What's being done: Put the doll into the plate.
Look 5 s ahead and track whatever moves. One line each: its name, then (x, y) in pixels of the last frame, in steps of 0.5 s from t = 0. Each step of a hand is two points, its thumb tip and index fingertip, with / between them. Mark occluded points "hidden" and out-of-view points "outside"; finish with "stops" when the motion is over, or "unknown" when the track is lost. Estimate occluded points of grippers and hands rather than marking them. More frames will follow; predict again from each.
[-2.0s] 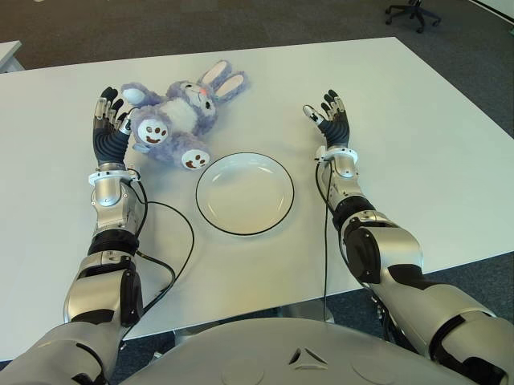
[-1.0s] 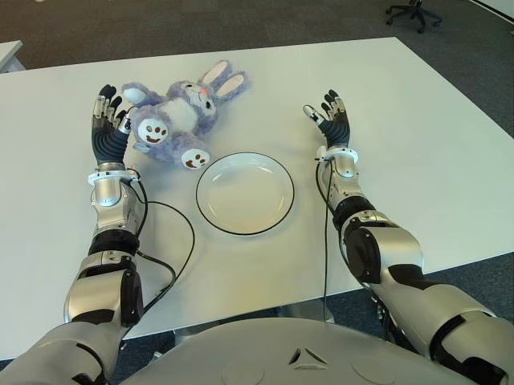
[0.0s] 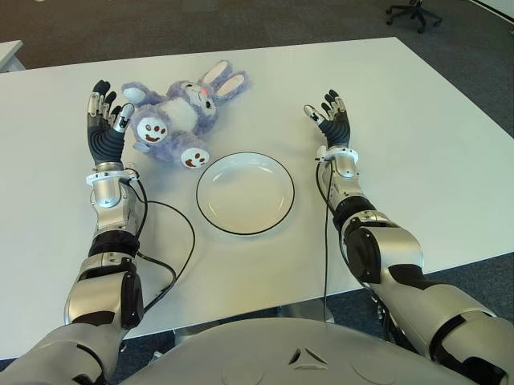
left robot hand: (130, 105)/(101, 81) (124, 103)/(92, 77) (115, 100)/(82, 73) (116, 100)/(81, 69) (117, 99)/(86, 66) (126, 100)/(97, 63) (133, 103)/(103, 62) (134, 110)/(105, 63) (132, 113)/(107, 65) (128, 115)/(106, 64) (132, 120)/(111, 67)

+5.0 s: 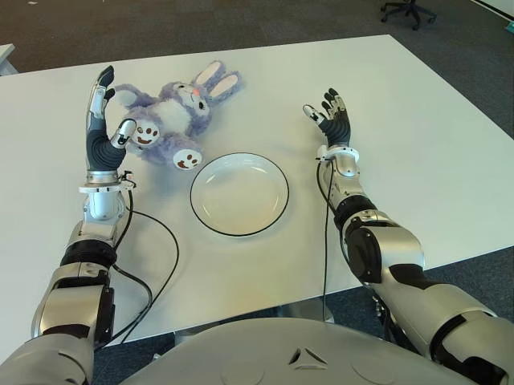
left robot hand: (132, 120)/(111, 67) (140, 125)/(124, 72) (134, 123)/(120, 77) (132, 125)/(116, 82) (128, 129)/(113, 89) (124, 134)/(108, 94) (120, 138)/(104, 99) (119, 142)/(102, 103) (120, 145)/(103, 104) (113, 146)/(94, 108) (107, 147)/(85, 112)

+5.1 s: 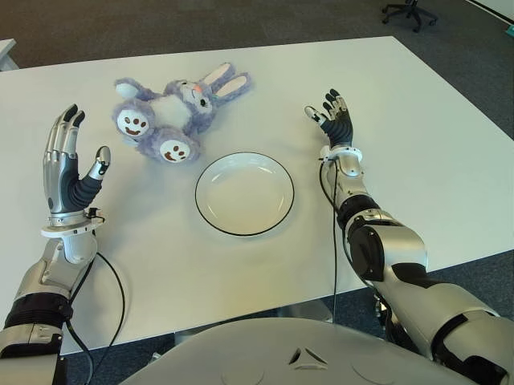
purple plush rabbit doll: (174, 115) (178, 114) (182, 113) (183, 112) (183, 111) (184, 111) (185, 111) stops
left robot hand: (105, 148)/(83, 112) (110, 145)/(89, 111) (115, 142)/(94, 109) (119, 139)/(99, 106) (124, 137)/(105, 103) (133, 137)/(116, 97) (143, 137)/(128, 91) (147, 136)/(135, 89) (150, 135)/(140, 85) (152, 133)/(142, 83) (160, 134)/(152, 83)

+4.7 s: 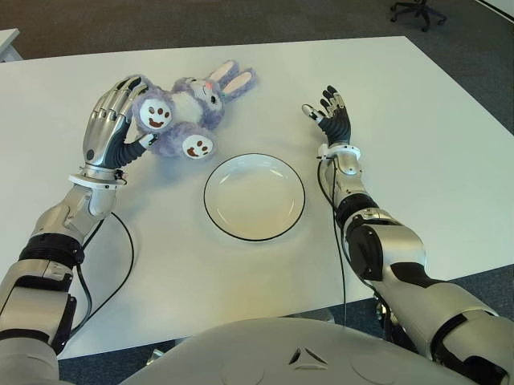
purple plush rabbit doll: (187, 111) (189, 111) (191, 110) (192, 110) (195, 110) (198, 109) (200, 109) (202, 107) (201, 103) stops
left robot hand: (157, 136)/(147, 86) (163, 132)/(155, 81) (173, 130)/(168, 77) (180, 129)/(176, 74) (190, 127)/(187, 73) (197, 122)/(193, 65) (204, 117)/(197, 56) (209, 111)/(201, 52) (210, 98)/(194, 54) (210, 93)/(192, 59) (211, 90)/(191, 65)

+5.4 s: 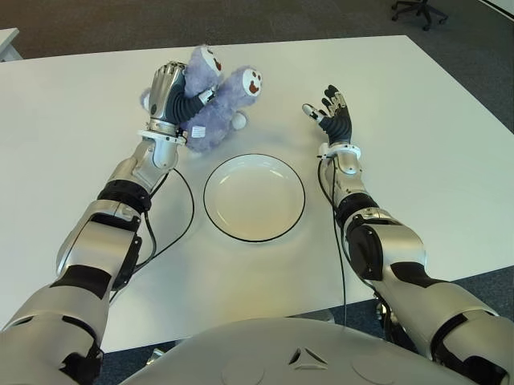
purple plush rabbit doll: (200, 99) (195, 97) (193, 96) (192, 94) (191, 91) (188, 79) (187, 70) (185, 63) (187, 64) (194, 65) (201, 67)
left robot hand: (215, 89)/(190, 67) (203, 88)/(182, 69) (200, 86)/(178, 68) (199, 84)/(176, 66) (197, 80)/(173, 63) (193, 64)/(165, 43) (194, 50)/(163, 28) (191, 40)/(157, 15) (195, 41)/(161, 14) (203, 40)/(167, 10) (211, 40)/(174, 7)

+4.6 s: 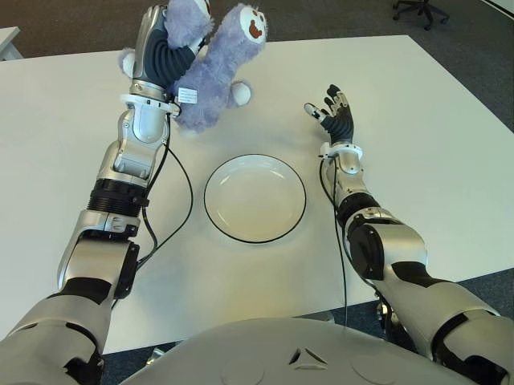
purple plush rabbit doll: (196, 66) (202, 68) (208, 70) (214, 72) (220, 75) (228, 81) (235, 87) (245, 94) (256, 104) (265, 114) (273, 121)
left robot hand: (204, 39)/(168, 10) (212, 40)/(175, 7) (221, 42)/(183, 5) (227, 45)/(190, 7) (234, 49)/(198, 9) (238, 60)/(205, 18) (242, 71)/(211, 28) (253, 80)/(224, 37) (265, 91)/(236, 48) (275, 100)/(245, 58) (280, 107)/(251, 64)

